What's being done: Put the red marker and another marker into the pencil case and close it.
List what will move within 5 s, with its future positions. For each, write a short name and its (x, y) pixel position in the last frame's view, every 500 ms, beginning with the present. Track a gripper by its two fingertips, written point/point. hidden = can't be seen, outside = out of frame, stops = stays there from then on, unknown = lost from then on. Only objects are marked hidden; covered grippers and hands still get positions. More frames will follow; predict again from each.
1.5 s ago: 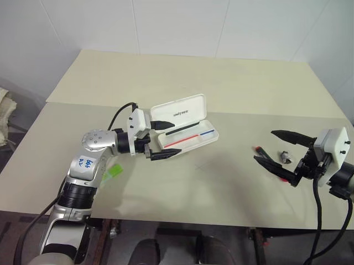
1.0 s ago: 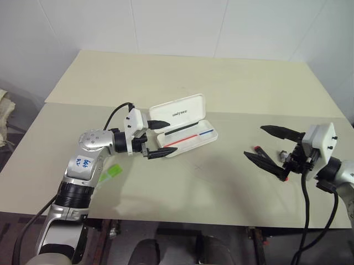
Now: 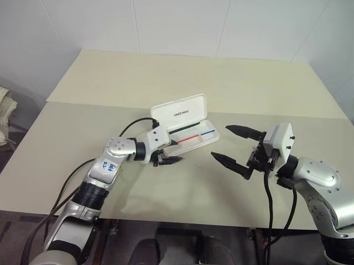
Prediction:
white pencil case: (184, 125) (184, 125) (184, 125) (185, 123) (196, 144) (204, 148) (204, 153) stops
left gripper: (179, 144)/(183, 158) (177, 147)/(181, 160) (175, 150)/(178, 162) (174, 153)/(176, 156) (173, 169)/(174, 174) (179, 172)/(179, 177) (179, 165)/(177, 183) (178, 155)/(177, 179) (176, 140)/(177, 166) (169, 126)/(170, 153) (170, 124)/(171, 151)
right gripper: (225, 127)/(211, 152) (233, 134)/(220, 161) (240, 142)/(230, 169) (238, 138)/(229, 166) (240, 137)/(230, 166) (239, 138)/(228, 166) (238, 136)/(226, 163) (237, 133)/(225, 160) (246, 137)/(230, 159) (272, 162)/(249, 172) (279, 161)/(260, 171)

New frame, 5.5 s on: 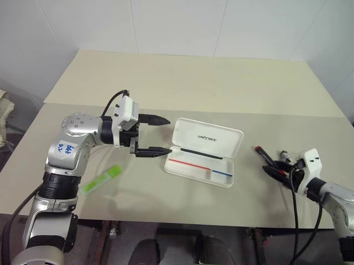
red and black marker: (272, 163) (251, 159) (231, 154) (212, 152) (207, 155) (204, 157) stops
flat green marker: (102, 179) (102, 179) (102, 179) (102, 179) (101, 180) (101, 181) (99, 182) (99, 183) (97, 185) (105, 174) (112, 164)
left gripper: (171, 123)/(173, 151) (169, 123)/(172, 151) (167, 123)/(171, 151) (165, 124)/(170, 152) (165, 126)/(169, 154) (163, 129)/(169, 156) (117, 147)/(131, 168) (90, 166)/(106, 185) (96, 171)/(110, 189) (106, 164)/(116, 177) (116, 157)/(122, 166)
right gripper: (273, 161)/(262, 167) (253, 156)/(244, 163) (232, 151)/(225, 159) (212, 149)/(209, 157) (207, 144)/(202, 160) (204, 140)/(197, 162) (221, 132)/(213, 156) (218, 131)/(211, 157) (215, 147)/(216, 181) (218, 147)/(218, 179) (220, 146)/(220, 178)

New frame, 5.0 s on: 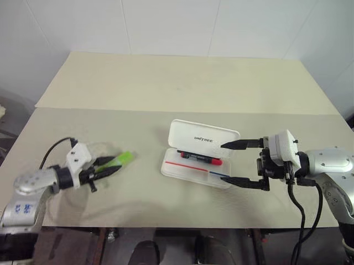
flat green marker: (112, 164) (138, 160) (161, 164) (185, 168) (184, 172) stops
small grey eraser: hidden hidden hidden (282, 155) (282, 155) hidden hidden (282, 155) (276, 152) (250, 146) (219, 168)
left gripper: (116, 157)/(122, 166) (143, 153)/(147, 163) (167, 158)/(168, 169) (190, 163)/(190, 174) (190, 160)/(187, 184) (187, 145)/(184, 172) (179, 135)/(179, 163) (174, 131)/(175, 160) (176, 130)/(177, 158) (174, 132)/(176, 161) (171, 140)/(173, 168)
right gripper: (220, 146)/(220, 178) (230, 149)/(226, 179) (239, 153)/(231, 182) (248, 157)/(237, 184) (246, 155)/(234, 183) (259, 148)/(242, 166) (283, 150)/(263, 152) (289, 156)/(270, 155) (281, 154)/(272, 155) (253, 146)/(247, 150) (224, 167)/(219, 173)

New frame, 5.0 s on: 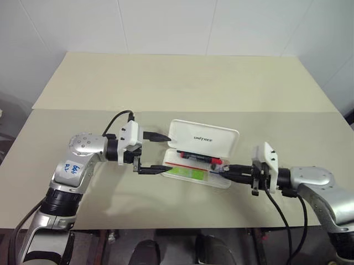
white pencil case: (200, 153) (200, 153) (200, 153) (200, 152) (199, 151) (199, 151) (199, 151) (199, 154) (199, 161) (198, 165) (198, 166)
small grey eraser: (219, 168) (218, 178) (217, 177) (218, 175) (219, 173) (219, 173) (219, 173) (219, 174) (219, 175) (220, 175) hidden
left gripper: (171, 140)/(173, 168) (171, 144)/(173, 172) (172, 141)/(173, 171) (168, 135)/(170, 164) (163, 129)/(168, 157) (151, 138)/(152, 147) (151, 123)/(151, 126) (163, 125)/(163, 127) (174, 135)/(174, 136) (184, 148)/(185, 149) (185, 161)/(186, 163)
right gripper: (224, 167)/(219, 173) (223, 176)/(218, 184) (220, 173)/(217, 182) (233, 158)/(226, 175) (245, 144)/(236, 168) (250, 140)/(242, 166) (247, 139)/(241, 165) (244, 139)/(237, 165) (242, 139)/(233, 165) (240, 140)/(231, 166) (239, 143)/(229, 169)

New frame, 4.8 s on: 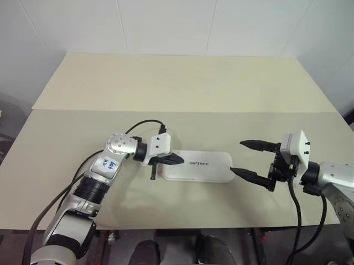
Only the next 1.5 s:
left gripper: (184, 160)/(184, 162) (188, 163)/(188, 165) (172, 147)/(172, 149) (156, 132)/(161, 146)

